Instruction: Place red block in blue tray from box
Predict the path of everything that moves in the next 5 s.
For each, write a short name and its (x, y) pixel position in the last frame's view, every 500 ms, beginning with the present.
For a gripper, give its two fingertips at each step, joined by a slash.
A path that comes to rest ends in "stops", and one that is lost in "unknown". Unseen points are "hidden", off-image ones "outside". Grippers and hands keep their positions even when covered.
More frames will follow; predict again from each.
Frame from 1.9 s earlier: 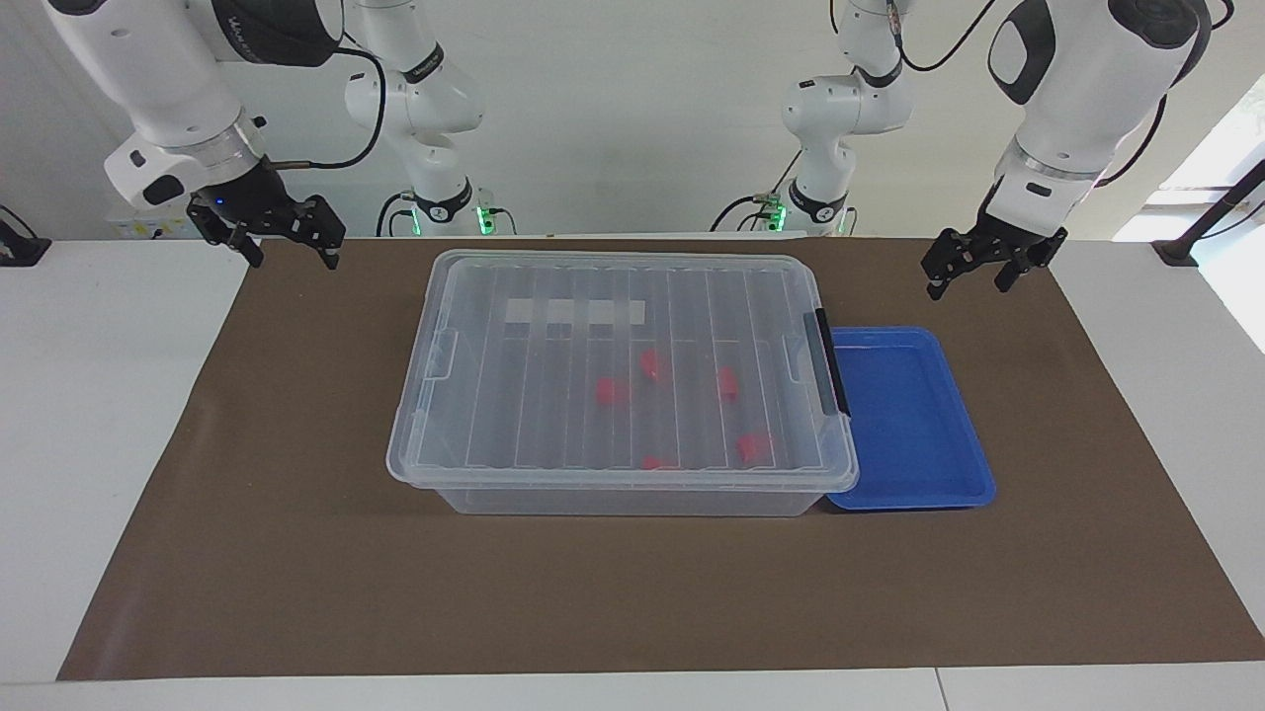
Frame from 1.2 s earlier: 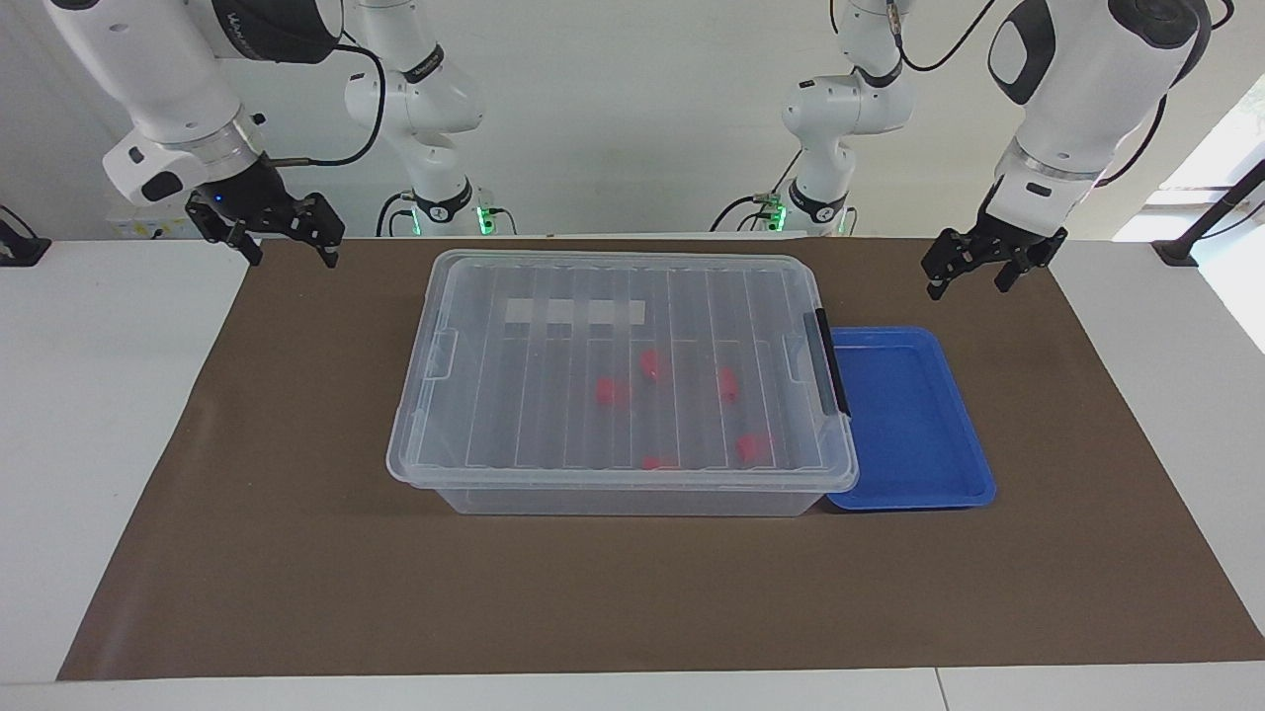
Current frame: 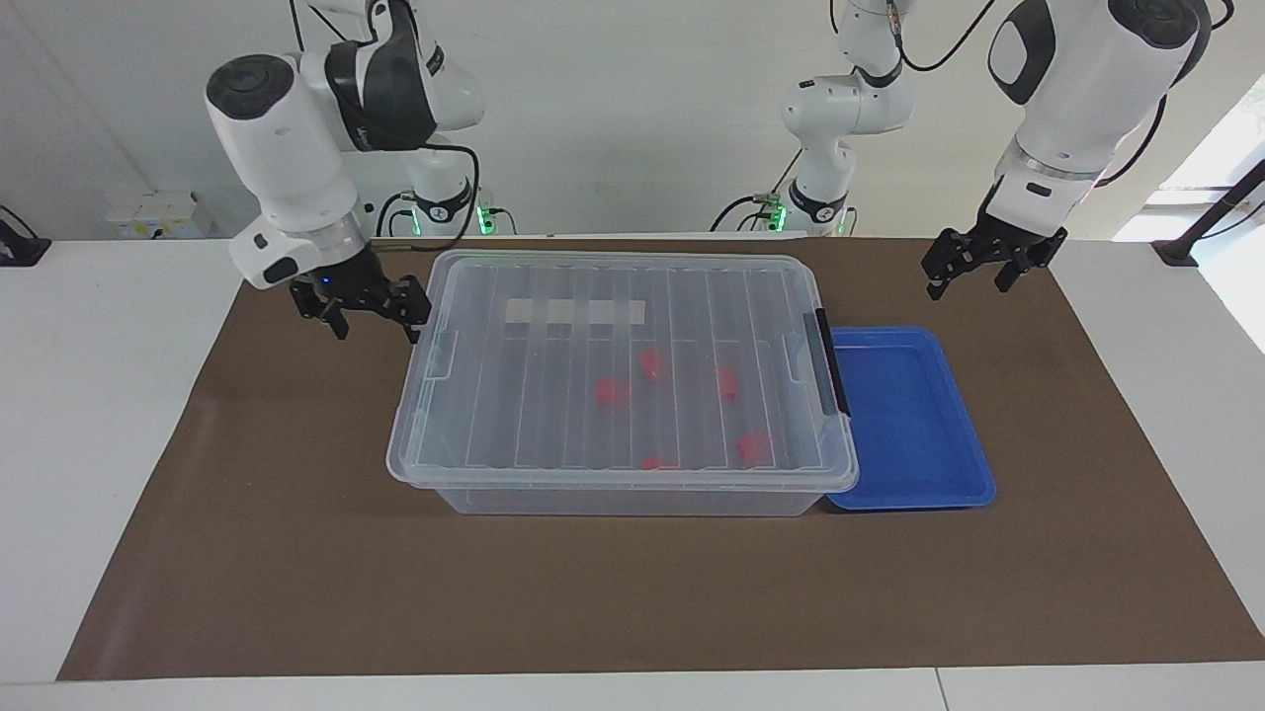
clear plastic box lid: (623, 365) (623, 365) (623, 365) (623, 365) (623, 365) (598, 364) (573, 363) (551, 363) (538, 363) (515, 363) (500, 363)
robot's left gripper: (941, 292)/(1004, 284) (941, 292)/(1004, 284) (941, 292)/(1004, 284) (941, 292)/(1004, 284) (941, 292)/(1004, 284) (941, 292)/(1004, 284) (941, 292)/(1004, 284) (941, 292)/(1004, 284) (929, 292)/(993, 284) (886, 297)/(952, 294) (787, 314)/(849, 313)
robot's right gripper: (344, 332)/(411, 336) (371, 354)/(435, 357) (375, 353)/(437, 354) (374, 349)/(436, 347) (362, 348)/(424, 348) (342, 353)/(404, 354) (316, 358)/(378, 359) (292, 359)/(354, 359) (277, 358)/(339, 358) (258, 359)/(322, 359) (238, 359)/(303, 358)

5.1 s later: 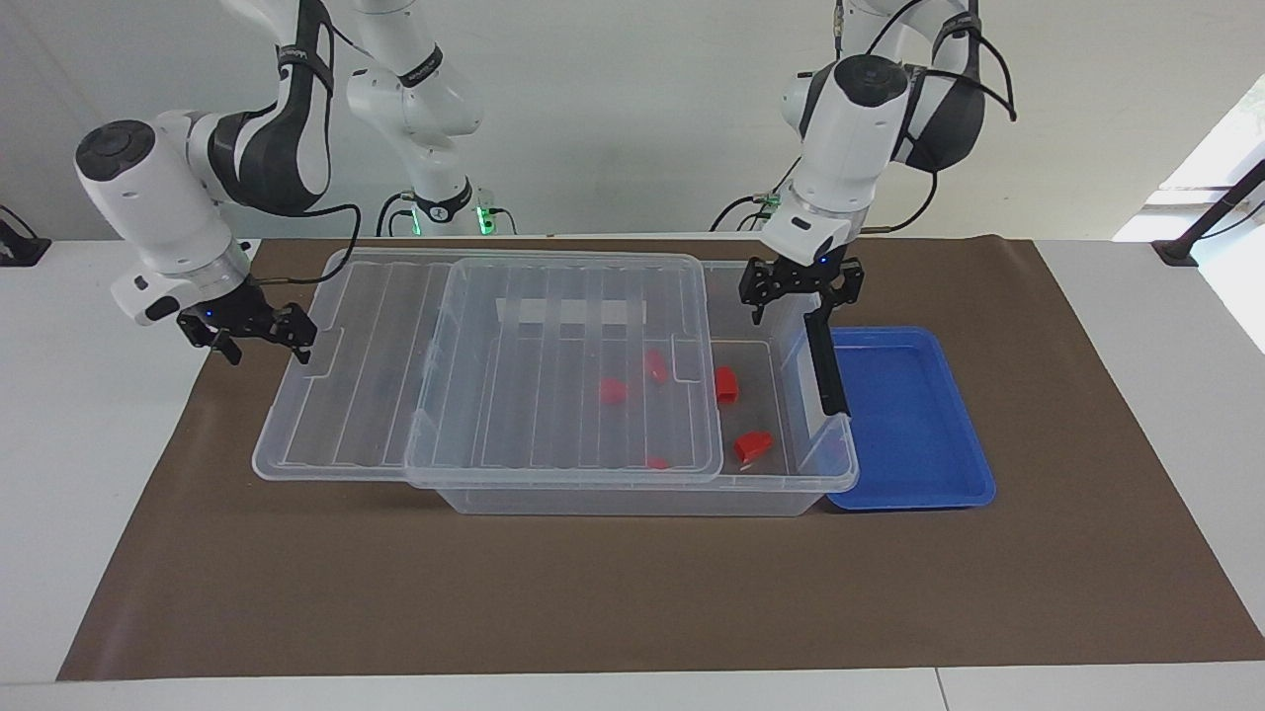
clear plastic box lid: (496, 363) (481, 363) (460, 361) stops
red block: (725, 385) (725, 385) (725, 385) (725, 385) (725, 385) (725, 385) (726, 383) (742, 352) (768, 311) (859, 320) (911, 346)
robot's left gripper: (761, 322)/(822, 320) (712, 359)/(767, 357) (710, 368)/(763, 366) (710, 369)/(763, 367) (706, 383)/(757, 381) (704, 385)/(753, 384) (716, 389)/(734, 388) (729, 353)/(749, 353) (768, 304)/(789, 302) (842, 318)/(863, 315) (902, 340)/(923, 338)
robot's right gripper: (238, 359)/(302, 358) (229, 357)/(294, 357) (227, 357)/(292, 357) (227, 357)/(292, 357) (216, 347)/(284, 346) (235, 308)/(308, 302) (257, 284)/(328, 276) (287, 279)/(355, 272) (283, 269)/(354, 265) (278, 268)/(349, 265) (272, 269)/(344, 267)

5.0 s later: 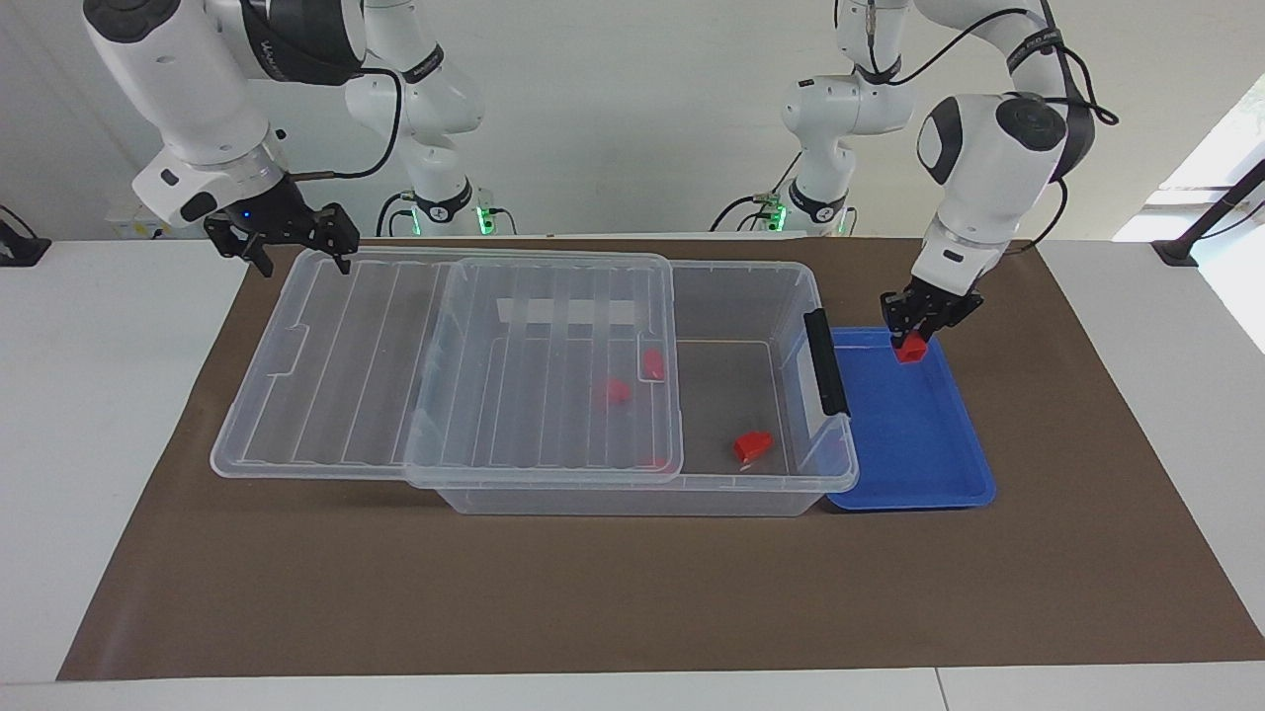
clear plastic box lid: (457, 361) (457, 361) (457, 361) (457, 361) (457, 361) (457, 361) (461, 361) (482, 363) (512, 363) (545, 363) (586, 363)
red block: (911, 346) (906, 384) (891, 410) (885, 421) stops
robot's left gripper: (902, 340)/(923, 338) (900, 403)/(920, 402) (877, 416)/(910, 414) (893, 360)/(953, 358) (932, 299)/(999, 297) (935, 290)/(1003, 287) (928, 286)/(994, 282) (940, 285)/(1005, 282) stops
robot's right gripper: (272, 269)/(344, 267) (269, 271)/(341, 269) (245, 271)/(317, 270) (227, 296)/(263, 296) (223, 320)/(224, 320) (239, 342)/(240, 342) (252, 350)/(253, 350) (276, 355)/(276, 355) (306, 357)/(306, 357) (332, 358)/(332, 358) (378, 357)/(379, 357)

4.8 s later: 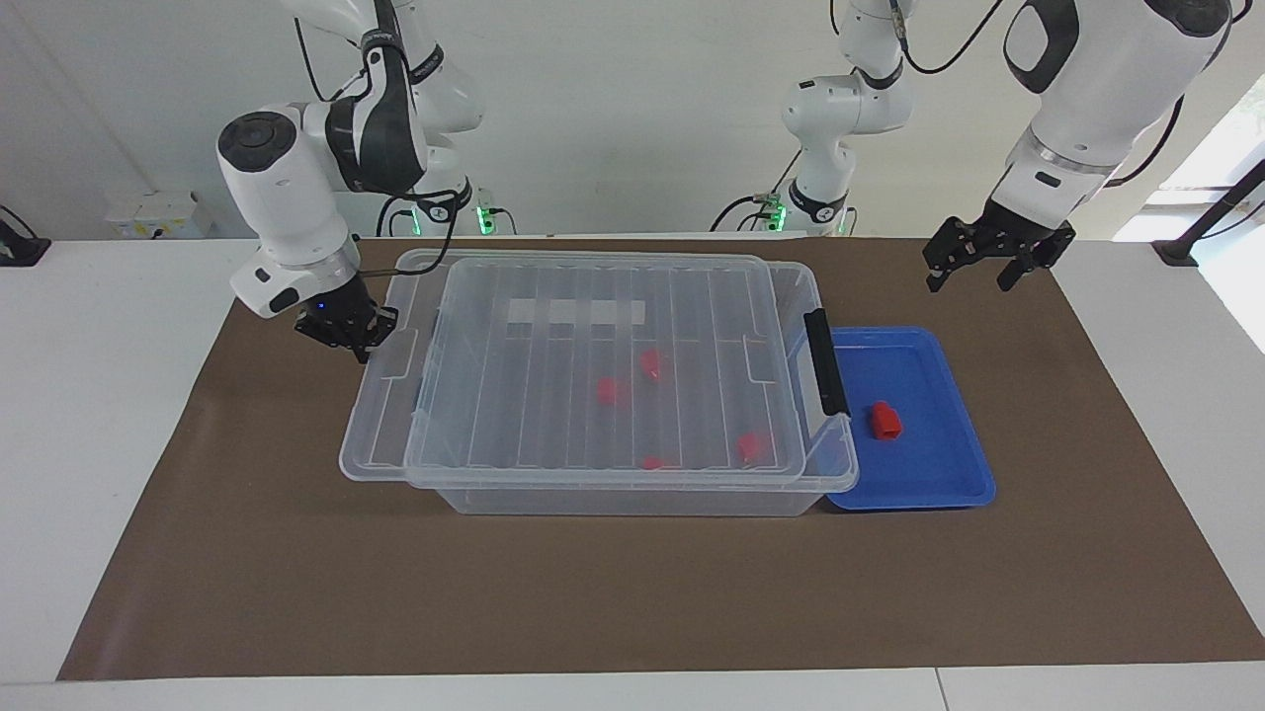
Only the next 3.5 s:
clear plastic box lid: (575, 363) (600, 364) (619, 365) stops
robot's right gripper: (363, 358)/(364, 358) (386, 356)/(387, 356) (404, 355)/(405, 355) (400, 347)/(401, 347) (345, 306)/(379, 308) (286, 260)/(357, 267) (283, 266)/(353, 274) (280, 273)/(350, 281)

